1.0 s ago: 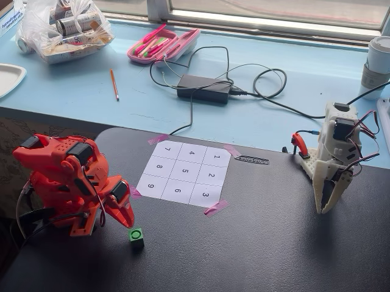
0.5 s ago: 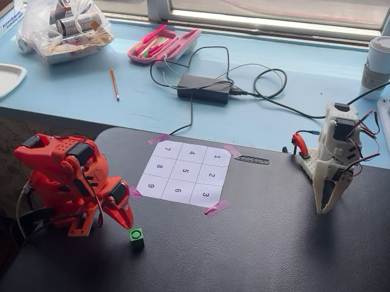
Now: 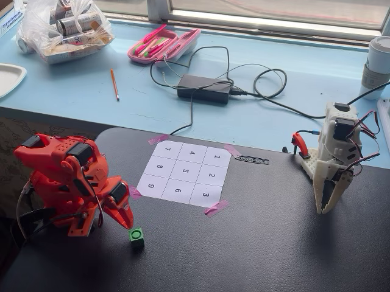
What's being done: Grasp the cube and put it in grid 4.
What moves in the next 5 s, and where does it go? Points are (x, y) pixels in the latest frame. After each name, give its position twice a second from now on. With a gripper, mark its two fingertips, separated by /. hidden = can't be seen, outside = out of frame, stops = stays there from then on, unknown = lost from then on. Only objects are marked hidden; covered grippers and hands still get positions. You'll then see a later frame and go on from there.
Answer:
green cube: (136, 238) (136, 238) (136, 238) (136, 238) (136, 238) (141, 231) (149, 219) (156, 210) hidden hidden (192, 139)
left gripper: (129, 229)/(132, 228) (130, 228)/(135, 227) (132, 225)/(142, 225) (131, 220)/(148, 226) (129, 227)/(146, 235) (133, 226)/(149, 234) (142, 218)/(156, 224) (154, 205)/(166, 207) (177, 166)/(187, 165) (194, 137)/(203, 132) (187, 144)/(200, 140)

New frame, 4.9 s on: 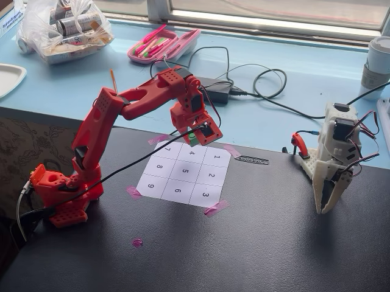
green cube: (193, 138) (191, 141) (190, 145) (189, 150) stops
left gripper: (188, 143)/(200, 139) (186, 147)/(199, 143) (189, 141)/(202, 137) (191, 135)/(205, 130) (196, 108)/(208, 102) (175, 135)/(180, 130) (167, 176)/(168, 173) (160, 201)/(162, 198) (150, 209)/(153, 207) (140, 217)/(143, 215) (136, 220)/(140, 218)

